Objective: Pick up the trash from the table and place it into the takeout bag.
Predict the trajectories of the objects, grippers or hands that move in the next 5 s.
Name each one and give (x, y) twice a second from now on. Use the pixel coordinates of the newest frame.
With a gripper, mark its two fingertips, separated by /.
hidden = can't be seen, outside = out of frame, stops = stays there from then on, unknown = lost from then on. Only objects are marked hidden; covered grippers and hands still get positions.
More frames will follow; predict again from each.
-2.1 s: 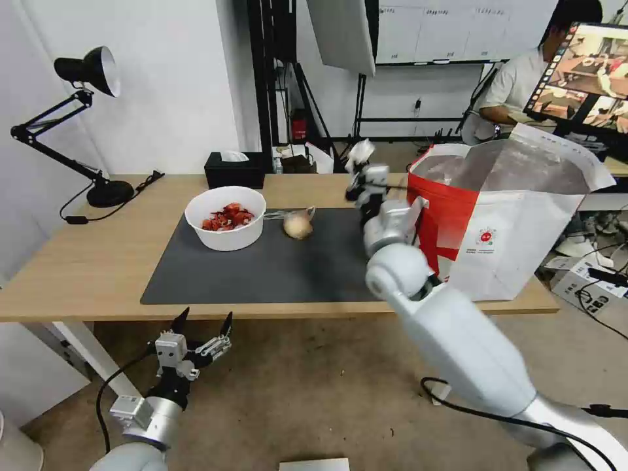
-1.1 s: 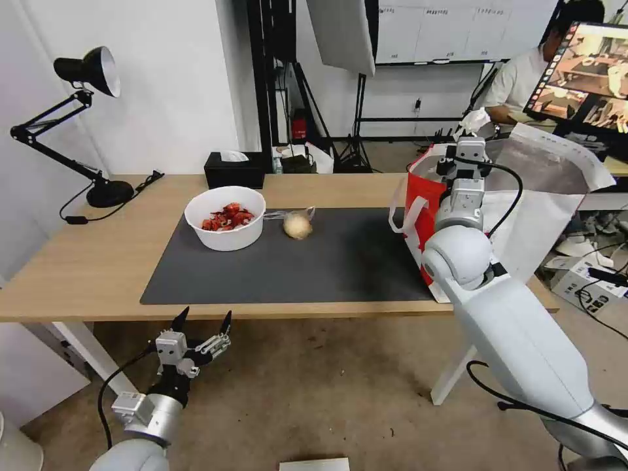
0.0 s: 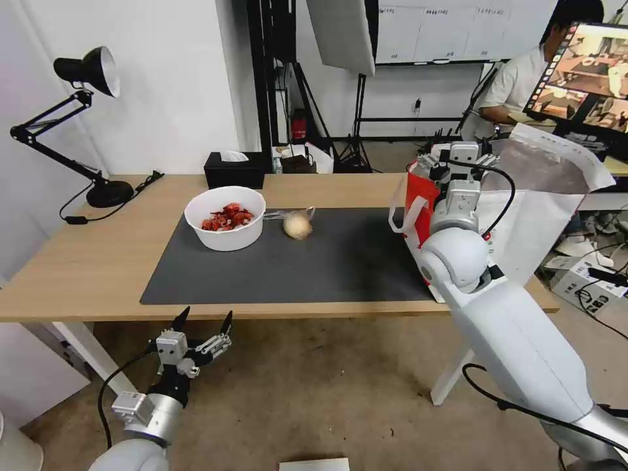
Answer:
robot's left gripper: (188, 310)/(232, 313) (187, 310)/(230, 313) (186, 306)/(230, 309) (188, 309)/(233, 312) (188, 316)/(233, 320) (190, 321)/(234, 324) (192, 321)/(237, 326) (192, 322)/(237, 326) (190, 321)/(235, 326) (188, 319)/(233, 325) (182, 322)/(227, 328)
robot's right gripper: (486, 140)/(433, 139) (474, 139)/(420, 137) (411, 198)/(364, 204) (402, 243)/(358, 252) (402, 289)/(362, 297) (399, 307)/(358, 315) (401, 315)/(358, 322) (404, 315)/(362, 322) (401, 302)/(358, 310) (372, 229)/(331, 244) (321, 191)/(285, 203)

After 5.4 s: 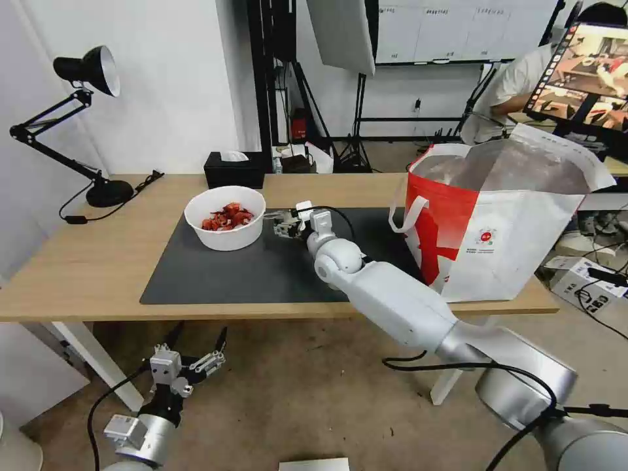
bun in clear plastic bag: (296, 224) (296, 222) (296, 221) (295, 220) (306, 215) (345, 197) (410, 167) (475, 136) (474, 143) hidden hidden
robot's right gripper: (308, 210)/(276, 219) (308, 212)/(277, 221) (313, 217)/(282, 224) (306, 226)/(288, 229) (308, 219)/(304, 220) (347, 201)/(343, 202) (396, 164)/(392, 164) (472, 144)/(468, 143) (487, 150)/(454, 146) (491, 157)/(437, 151) (490, 159)/(436, 152)

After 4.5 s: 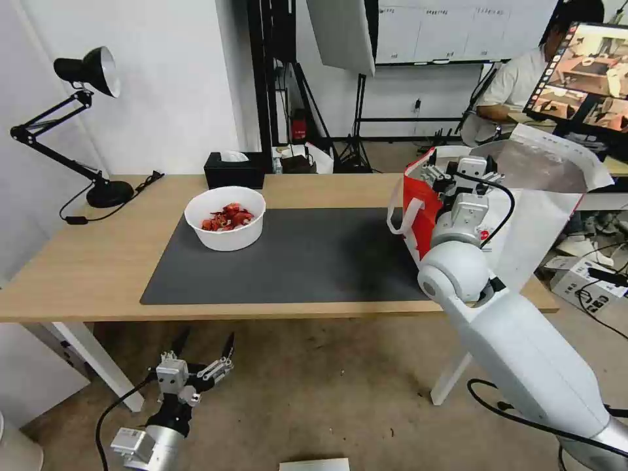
robot's left gripper: (188, 330)/(234, 334) (189, 330)/(234, 334) (189, 329)/(234, 333) (189, 328)/(234, 332) (187, 327)/(233, 331) (186, 328)/(233, 332) (189, 330)/(235, 334) (188, 331)/(234, 336) (173, 315)/(220, 321) (145, 267)/(192, 276) (147, 214)/(190, 224)
robot's right gripper: (491, 157)/(437, 151) (490, 159)/(436, 152) (489, 160)/(435, 154) (478, 144)/(423, 139) (430, 173)/(381, 177) (401, 256)/(359, 269) (419, 309)/(375, 319) (425, 310)/(382, 319) stops

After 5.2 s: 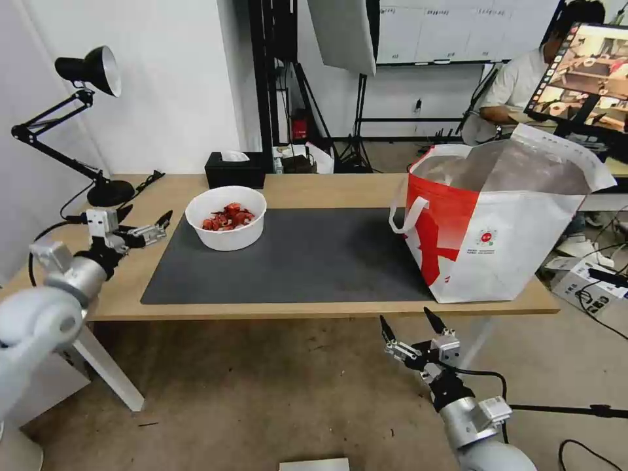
white bowl of crayfish shells: (226, 218) (226, 218) (226, 218) (226, 218) (227, 220) (230, 224) (233, 219) (260, 184) (304, 145) (354, 108) (429, 94)
robot's left gripper: (130, 207)/(172, 212) (156, 214)/(188, 205) (171, 216)/(200, 202) (178, 220)/(208, 209) (183, 225)/(214, 215) (196, 224)/(205, 221) (200, 215)/(200, 215) (219, 175)/(219, 175) (268, 132)/(268, 132) (295, 91)/(295, 91) (385, 73)/(385, 73)

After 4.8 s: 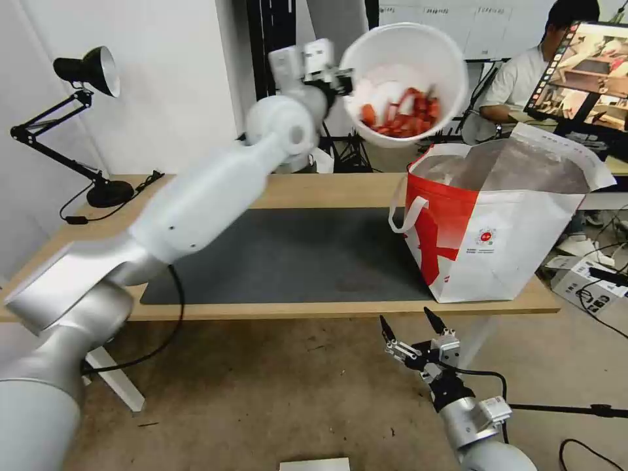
white bowl of crayfish shells: (402, 84) (470, 108) (495, 133) (492, 158) (488, 182) (469, 201) (455, 212) stops
robot's left gripper: (339, 71)/(339, 71) (434, 87)/(434, 87) (432, 102)/(432, 102) (453, 117)/(453, 117) (450, 152)/(450, 152) (452, 163)/(457, 165) (436, 154)/(467, 163) (380, 129)/(422, 140) (294, 168)/(331, 180) (225, 195)/(264, 202) (176, 265)/(218, 266)

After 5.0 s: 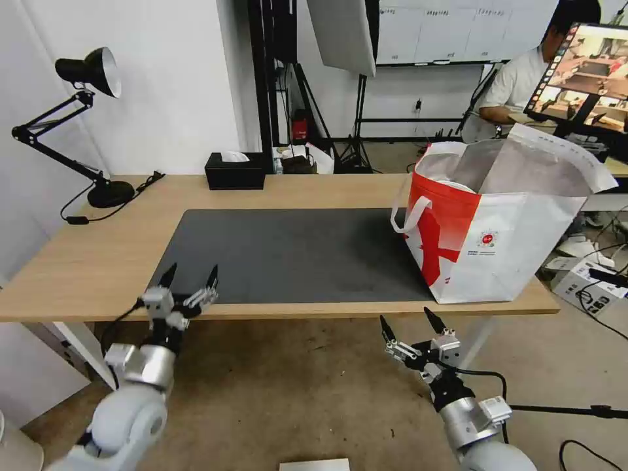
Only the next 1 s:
robot's left gripper: (176, 265)/(218, 266) (160, 293)/(204, 291) (152, 303)/(197, 301)

